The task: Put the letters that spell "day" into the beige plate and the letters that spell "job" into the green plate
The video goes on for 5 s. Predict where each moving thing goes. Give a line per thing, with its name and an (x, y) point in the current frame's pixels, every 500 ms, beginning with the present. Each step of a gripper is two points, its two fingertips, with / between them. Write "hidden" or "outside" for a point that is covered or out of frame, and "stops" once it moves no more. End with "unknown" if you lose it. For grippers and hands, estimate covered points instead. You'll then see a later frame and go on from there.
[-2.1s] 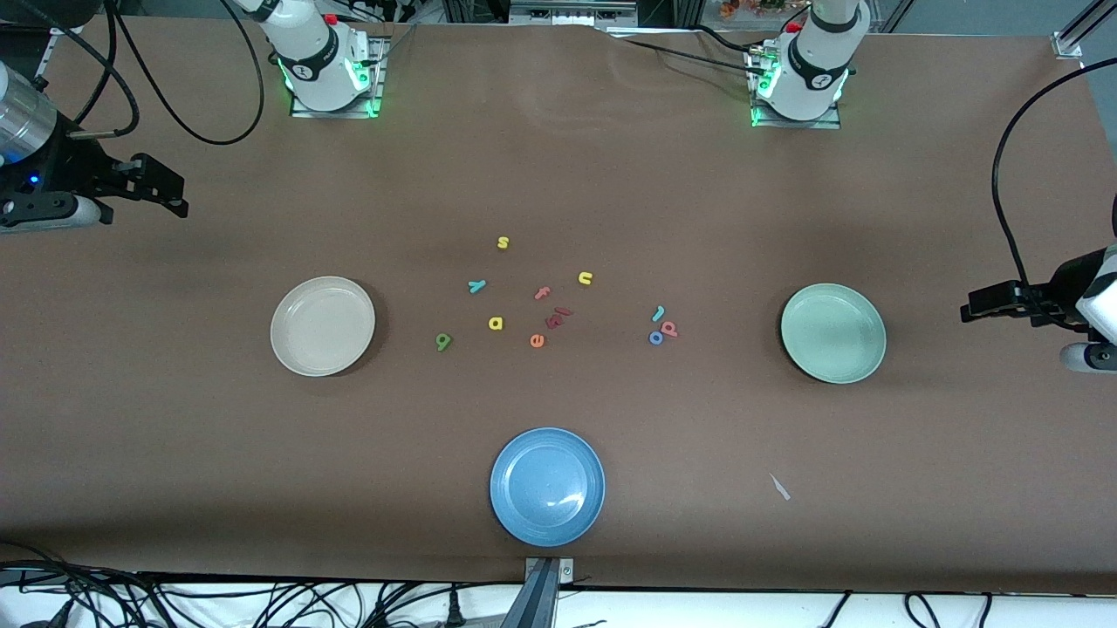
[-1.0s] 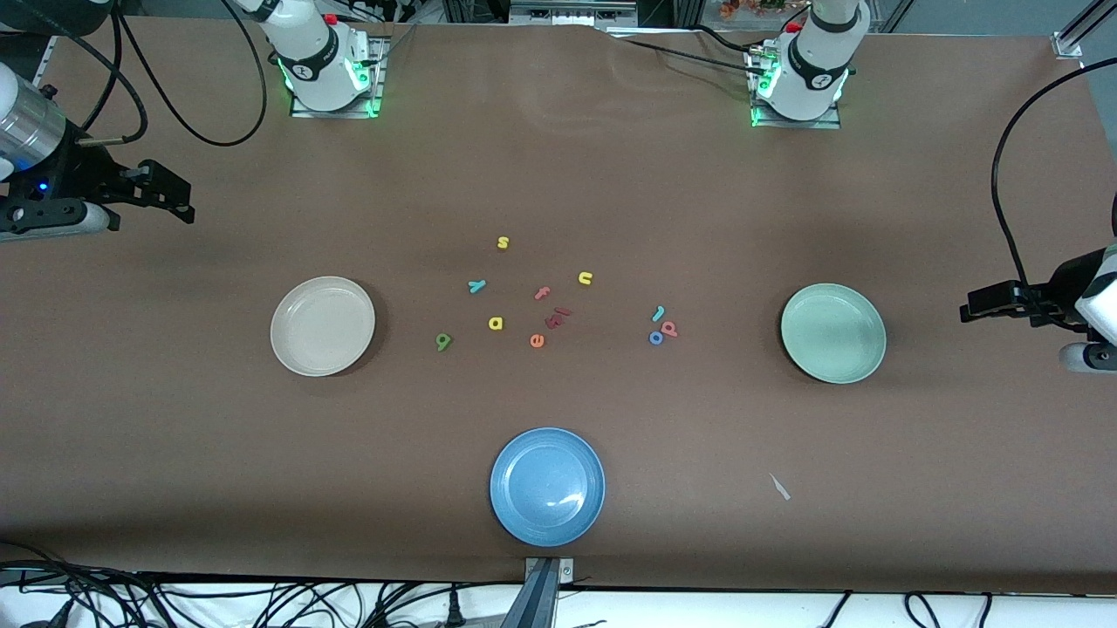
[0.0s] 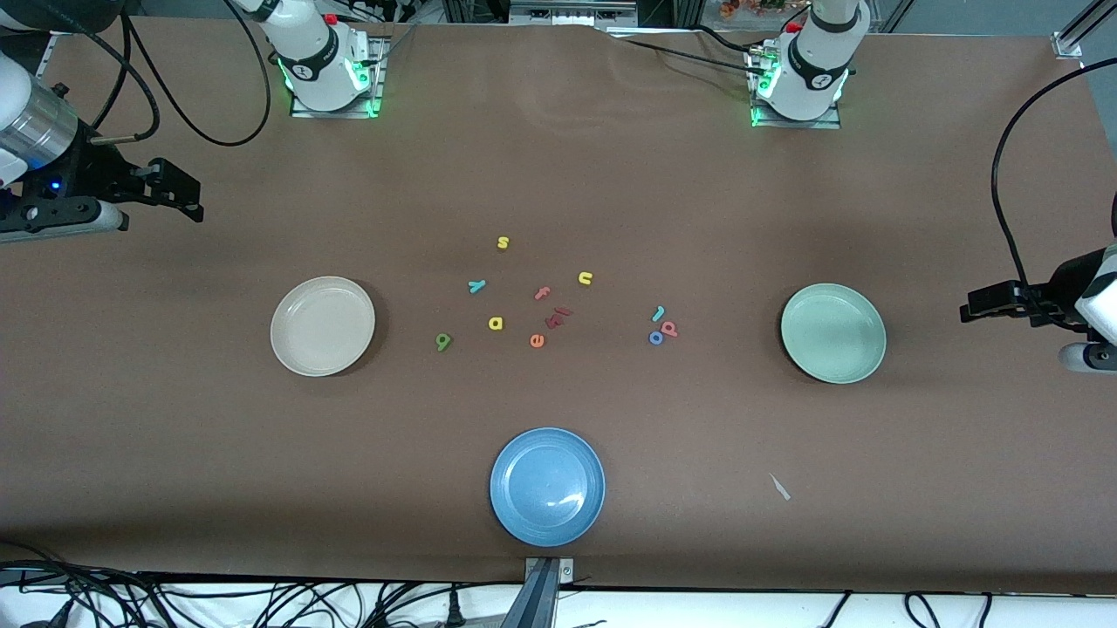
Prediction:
robot's left gripper: (964, 314)/(1029, 319) (964, 314)/(1029, 319) (964, 314)/(1028, 319) (964, 314)/(1028, 319) (964, 314)/(1028, 319) (964, 314)/(1029, 319) (964, 314)/(1029, 319) (965, 314)/(1030, 319) (946, 306)/(1009, 309) (815, 305)/(871, 299) (697, 343)/(743, 330)
robot's right gripper: (131, 225)/(198, 217) (131, 223)/(199, 215) (132, 223)/(200, 215) (133, 222)/(201, 214) (133, 221)/(201, 213) (134, 221)/(201, 213) (131, 221)/(199, 213) (136, 220)/(204, 211) (173, 223)/(239, 218) (239, 234)/(301, 234) (332, 285)/(384, 298)

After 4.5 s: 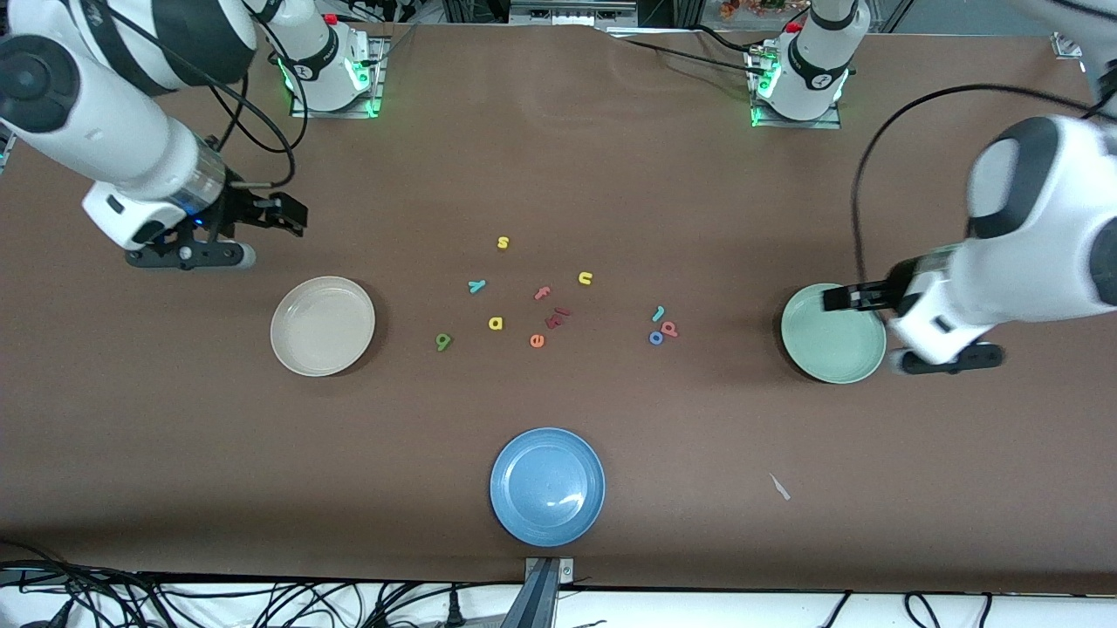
robot's left gripper: (823, 303)/(880, 298) (701, 342)/(747, 328) (672, 348)/(708, 326) (662, 348)/(687, 317) (662, 357)/(681, 325) (664, 358)/(678, 328) (662, 354)/(674, 326) (656, 342)/(667, 318) (664, 336)/(670, 324) (772, 326)/(783, 315) (857, 331)/(869, 323)
robot's right gripper: (236, 233)/(298, 232) (326, 283)/(379, 295) (411, 313)/(442, 327) (430, 330)/(455, 345) (431, 334)/(454, 349) (437, 339)/(448, 347) (414, 342)/(426, 349) (325, 335)/(337, 341) (322, 327)/(340, 334) (316, 299)/(360, 318) (398, 271)/(437, 297)

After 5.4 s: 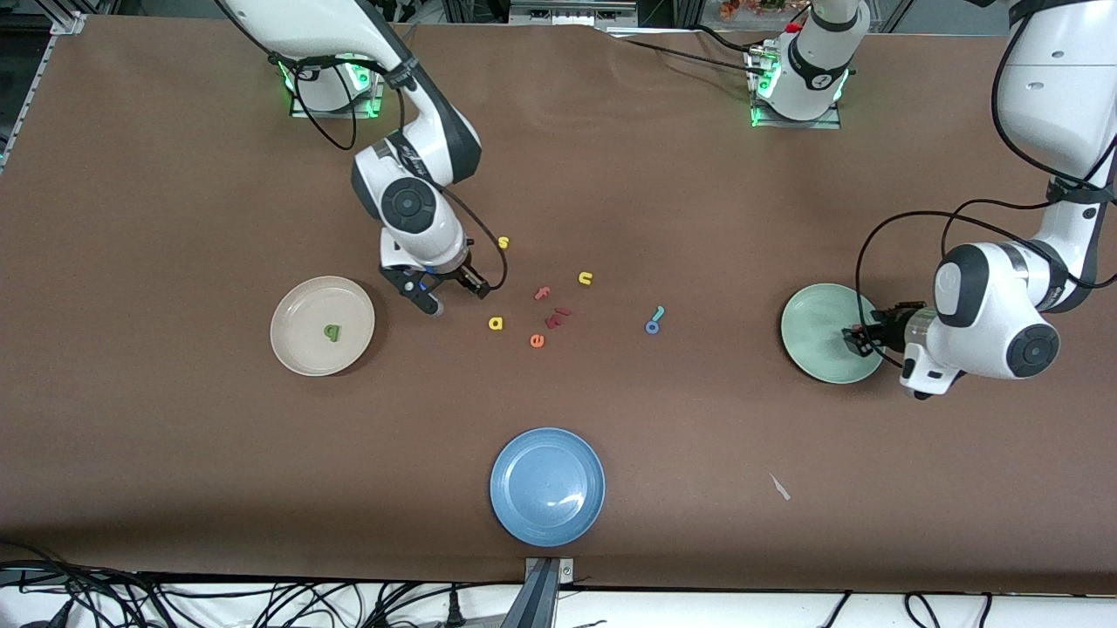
teal letter y: hidden (477, 286) hidden hidden hidden hidden hidden (314, 302) stops
robot's left gripper: (848, 333)/(872, 317) (738, 313)/(778, 289) (647, 349)/(675, 319) (641, 354)/(665, 329) (635, 346)/(657, 324) (633, 344)/(653, 324) (636, 340)/(644, 331) (658, 345)/(666, 336) (789, 318)/(799, 310) (821, 333)/(837, 322) (760, 311)/(804, 294)
robot's right gripper: (446, 265)/(475, 290) (460, 275)/(482, 296) (466, 282)/(481, 296) (462, 286)/(470, 293) (370, 298)/(381, 305) (309, 306)/(322, 312) (305, 298)/(346, 314) (381, 296)/(429, 301) (442, 306)/(482, 303) (467, 331)/(494, 330) (472, 335)/(500, 333)

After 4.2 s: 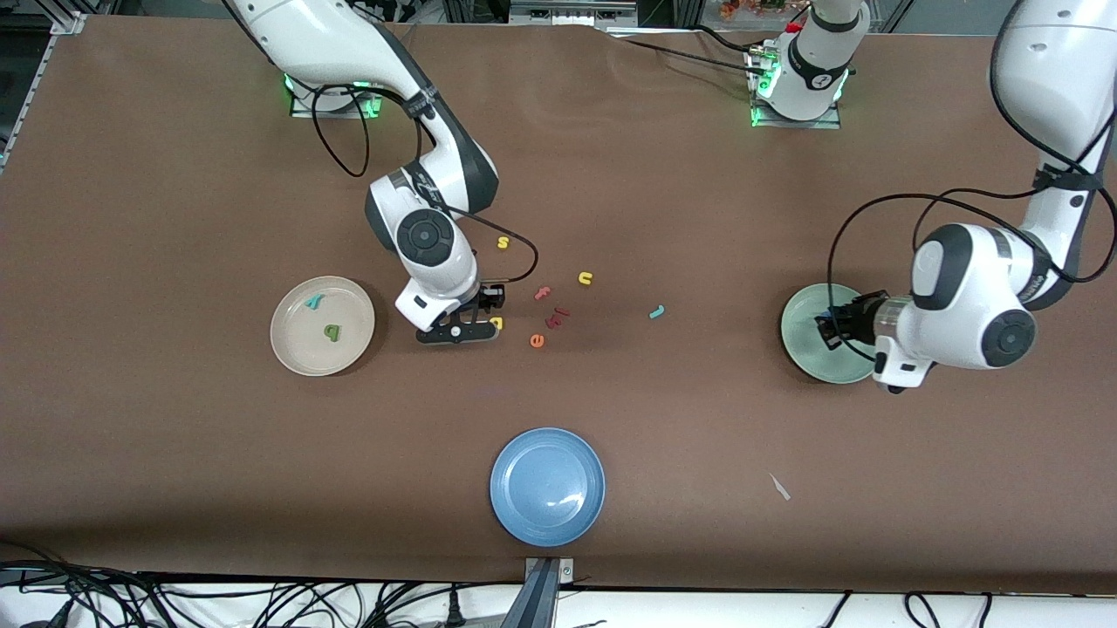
yellow letter a: (496, 323) (496, 323) (496, 323) hidden hidden hidden hidden hidden hidden (337, 298) (337, 298)
robot's left gripper: (819, 320)/(829, 313) (810, 332)/(835, 316) (724, 298)/(769, 283) (669, 289)/(716, 275) (639, 320)/(683, 309) (630, 311)/(673, 307) (640, 312)/(665, 311) (651, 314)/(662, 313) (660, 314)/(666, 314) (756, 311)/(762, 310) (819, 310)/(825, 310)
robot's right gripper: (455, 312)/(486, 310) (470, 336)/(497, 334) (473, 332)/(501, 331) (483, 329)/(510, 328) (491, 331)/(504, 331) (417, 331)/(432, 331) (317, 298)/(332, 297) (314, 287)/(328, 286) (307, 294)/(344, 289) (284, 292)/(341, 282) (288, 299)/(348, 288)

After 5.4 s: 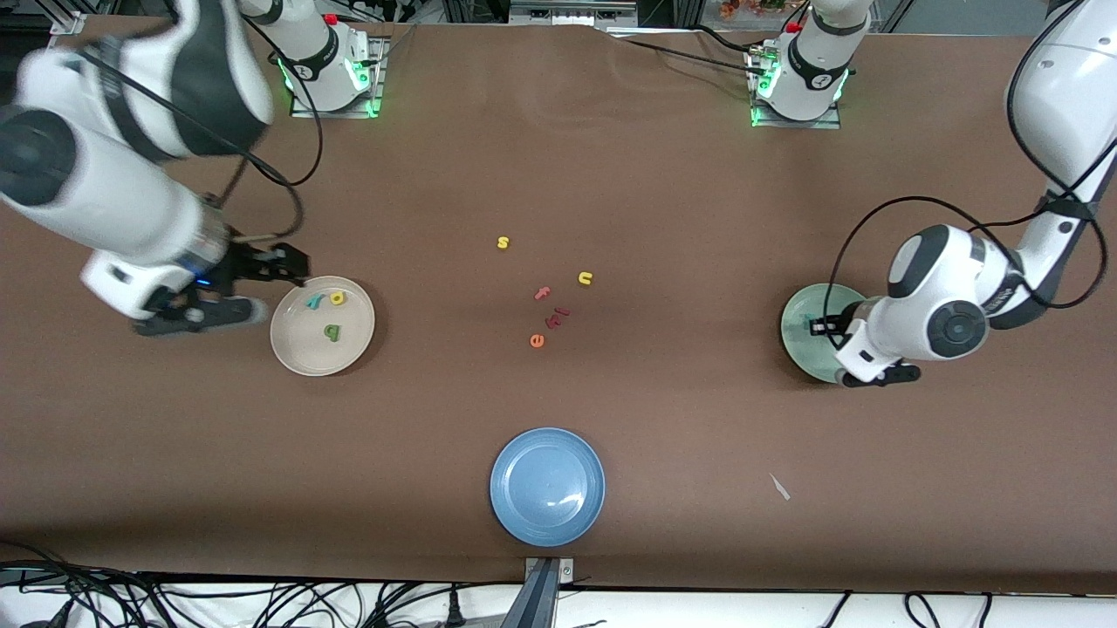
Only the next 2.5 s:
robot's left gripper: (817, 323)/(837, 321) (889, 334)/(950, 323) (921, 345)/(985, 331) (928, 339)/(991, 326) (935, 339)/(999, 327) (923, 348)/(989, 345)
robot's right gripper: (234, 290)/(298, 281) (101, 225)/(171, 221) (81, 200)/(152, 200) (86, 212)/(157, 211) stops

